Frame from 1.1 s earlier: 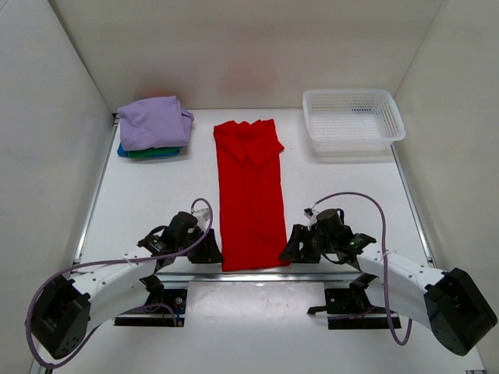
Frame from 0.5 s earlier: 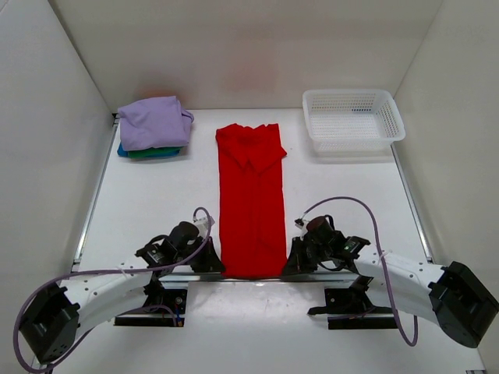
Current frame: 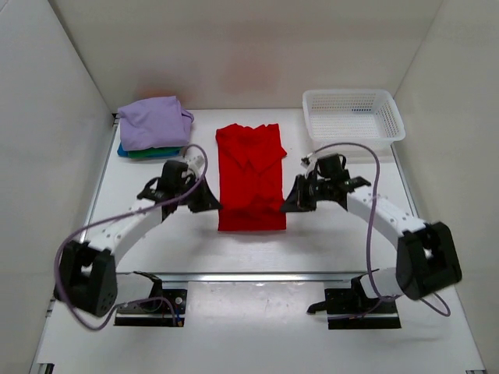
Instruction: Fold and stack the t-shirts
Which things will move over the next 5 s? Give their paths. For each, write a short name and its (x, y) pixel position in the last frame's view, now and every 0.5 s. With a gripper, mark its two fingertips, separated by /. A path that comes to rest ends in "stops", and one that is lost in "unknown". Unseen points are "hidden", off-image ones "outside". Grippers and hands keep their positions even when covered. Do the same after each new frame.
red t-shirt: (251, 177) (250, 173) (250, 173) (251, 173) (253, 190) (254, 195) (255, 182) (255, 181) (257, 181) (221, 139) (181, 104)
robot's left gripper: (222, 205)/(222, 205) (211, 184)/(221, 180) (212, 226)/(220, 221) (231, 212)/(231, 212) (226, 254)/(226, 254) (221, 210)/(221, 210) (207, 155)/(217, 147) (216, 179)/(230, 173) (224, 177)/(235, 176) (218, 141)/(220, 141) (175, 86)/(179, 86)
robot's right gripper: (280, 210)/(280, 210) (281, 177)/(290, 180) (280, 222)/(291, 228) (277, 213)/(277, 213) (284, 257)/(284, 257) (288, 209)/(288, 209) (291, 149)/(299, 154) (296, 172)/(302, 175) (300, 170)/(305, 173) (304, 167)/(308, 169) (299, 168)/(303, 170)

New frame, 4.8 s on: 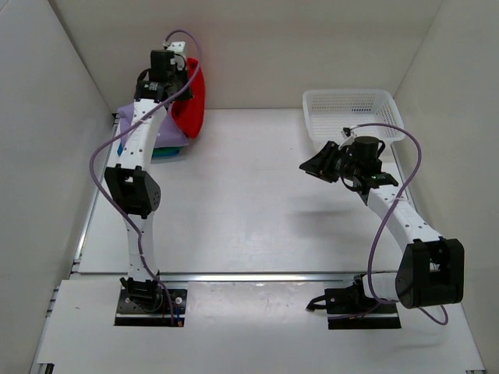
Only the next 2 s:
red t-shirt: (188, 101) (170, 106) (157, 108) (154, 115) (154, 115)
robot's left gripper: (188, 88)/(191, 88) (155, 86)/(158, 86) (130, 94)/(133, 93) (107, 117)/(128, 105) (171, 150)/(197, 148)
robot's right gripper: (301, 167)/(305, 169) (295, 169)/(299, 171) (289, 174)/(292, 177) (291, 178)/(296, 181) (327, 190)/(336, 192)

